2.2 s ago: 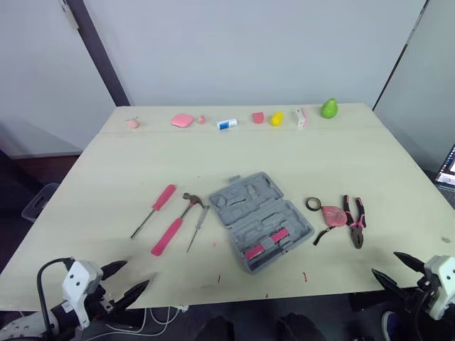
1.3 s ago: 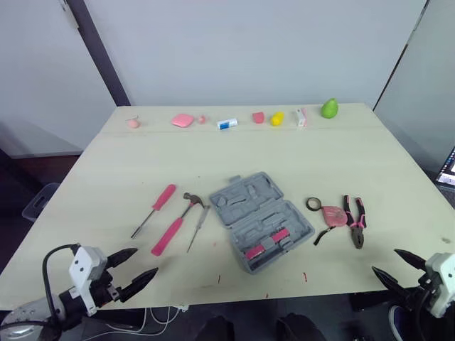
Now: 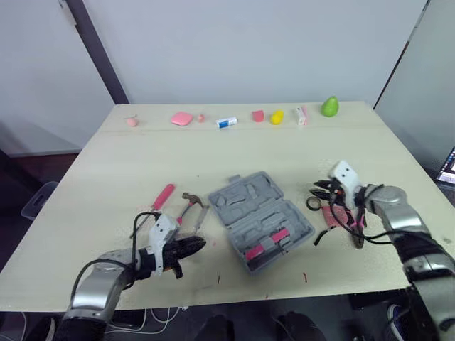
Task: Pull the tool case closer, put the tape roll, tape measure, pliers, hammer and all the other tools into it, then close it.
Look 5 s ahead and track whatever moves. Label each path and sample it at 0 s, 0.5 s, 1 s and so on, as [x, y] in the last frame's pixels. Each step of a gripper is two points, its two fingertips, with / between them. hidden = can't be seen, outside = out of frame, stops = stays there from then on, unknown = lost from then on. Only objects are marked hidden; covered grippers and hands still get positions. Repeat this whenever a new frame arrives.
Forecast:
grey tool case: [261, 222] [259, 222] [257, 222] [256, 224] [256, 229] [257, 238] [259, 250] [260, 264] [260, 266] [259, 263] [260, 262]
left gripper: [204, 239]/[206, 242] [213, 236]/[213, 238] [215, 238]/[216, 240] [218, 237]/[219, 239] [221, 236]/[222, 238] [222, 238]/[223, 240] [222, 245]/[222, 247] [223, 257]/[223, 259] [223, 260]/[223, 262] [222, 255]/[222, 257] [223, 254]/[223, 256]
right gripper: [309, 190]/[314, 183] [291, 194]/[292, 192] [283, 197]/[285, 195] [281, 201]/[282, 199] [280, 207]/[281, 205] [283, 221]/[284, 219] [289, 240]/[290, 238] [294, 257]/[294, 255] [294, 259]/[294, 256] [291, 254]/[292, 251] [293, 254]/[294, 252]

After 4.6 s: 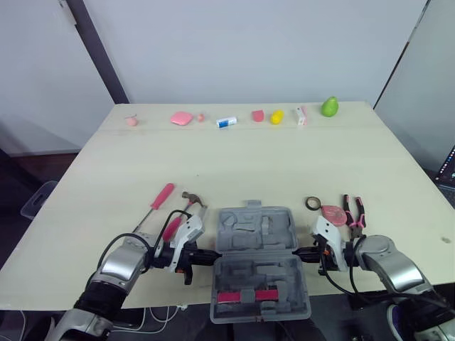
right gripper: [291, 254]/[292, 251] [294, 254]/[294, 252] [296, 254]/[296, 252] [298, 255]/[298, 253] [297, 255]/[298, 253] [296, 255]/[297, 253] [295, 255]/[296, 252] [294, 254]/[295, 252] [295, 254]/[295, 252] [300, 254]/[300, 252] [304, 254]/[304, 251]

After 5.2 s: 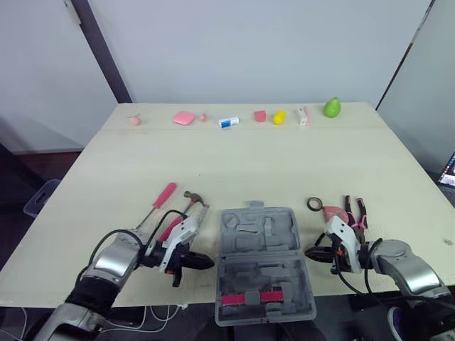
black tape roll: [314, 204] [316, 205] [316, 205] [316, 205] [316, 205] [315, 204] [314, 203] [314, 203] [278, 205] [237, 213] [227, 220]
left gripper: [214, 262]/[215, 264] [190, 247]/[192, 251] [150, 242]/[158, 249] [132, 255]/[152, 275] [166, 235]/[177, 263] [195, 213]/[200, 247] [208, 202]/[213, 238] [212, 200]/[218, 237] [200, 207]/[209, 243] [176, 214]/[191, 245] [157, 222]/[175, 250]
right gripper: [304, 254]/[305, 251] [335, 242]/[336, 240] [388, 252]/[395, 248] [392, 271]/[416, 258] [357, 247]/[370, 225] [328, 228]/[331, 201] [320, 221]/[315, 203] [315, 211]/[313, 204] [280, 210]/[279, 205] [239, 218]/[238, 213] [229, 225]/[228, 220]

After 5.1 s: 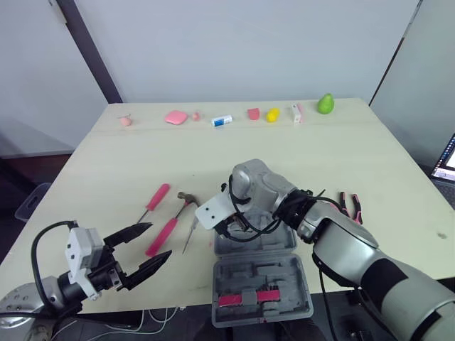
left gripper: [153, 224]/[172, 251] [153, 222]/[171, 250] [153, 222]/[171, 250] [159, 222]/[176, 250] [160, 218]/[176, 247] [161, 217]/[176, 246] [157, 219]/[174, 245] [148, 225]/[166, 248] [128, 244]/[148, 263] [121, 249]/[141, 267] [144, 237]/[160, 259]
right gripper: [227, 226]/[226, 221] [228, 227]/[227, 222] [225, 224]/[223, 216] [223, 211]/[224, 207] [229, 220]/[230, 213] [228, 219]/[229, 211] [258, 212]/[260, 204] [315, 212]/[322, 206] [372, 252]/[392, 243] [385, 265]/[411, 253] [369, 256]/[394, 244]

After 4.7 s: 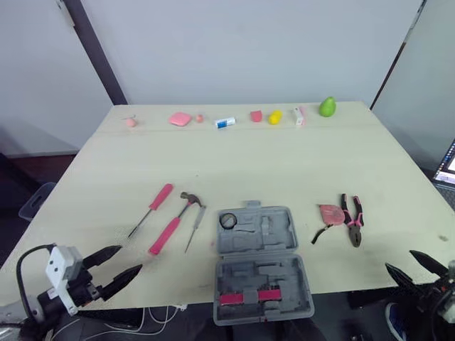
pink tape measure: [332, 215] [333, 215] [335, 216] [335, 216] [334, 216] [334, 217] [325, 240] [322, 251] stops
left gripper: [122, 247]/[142, 265] [158, 230]/[173, 255] [195, 214]/[203, 245] [220, 203]/[224, 239] [224, 201]/[227, 238] [224, 202]/[227, 239] [225, 209]/[225, 249] [222, 213]/[221, 255] [221, 214]/[219, 256] [221, 214]/[218, 257] [219, 213]/[215, 256]
right gripper: [385, 263]/[409, 250] [358, 251]/[383, 241] [332, 239]/[357, 231] [320, 231]/[340, 226] [328, 229]/[336, 226] [330, 231]/[333, 230] [321, 256]/[323, 254] [320, 268]/[322, 266] [323, 282]/[333, 266] [327, 283]/[335, 254] [326, 271]/[321, 238]

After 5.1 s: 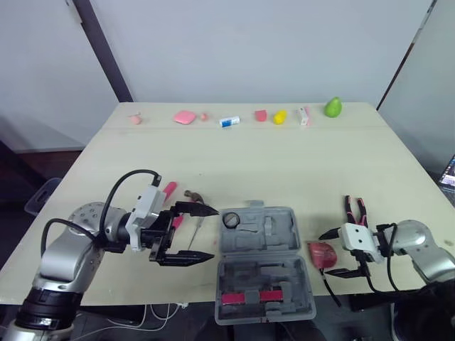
pink tape measure: [321, 254] [321, 254] [321, 252] [307, 232] [294, 211] [284, 219] [282, 220] stops
left gripper: [219, 213]/[215, 256] [220, 210]/[215, 253] [220, 210]/[216, 251] [213, 209]/[213, 249] [205, 208]/[209, 247] [202, 211]/[209, 248] stops
right gripper: [324, 272]/[318, 239] [321, 269]/[315, 237] [319, 266]/[315, 239] [307, 245]/[303, 220] [295, 224]/[291, 200] [285, 231]/[282, 209] [283, 233]/[278, 209] [292, 230]/[288, 204] [283, 216]/[284, 201] [274, 212]/[277, 204] [277, 219]/[280, 212]

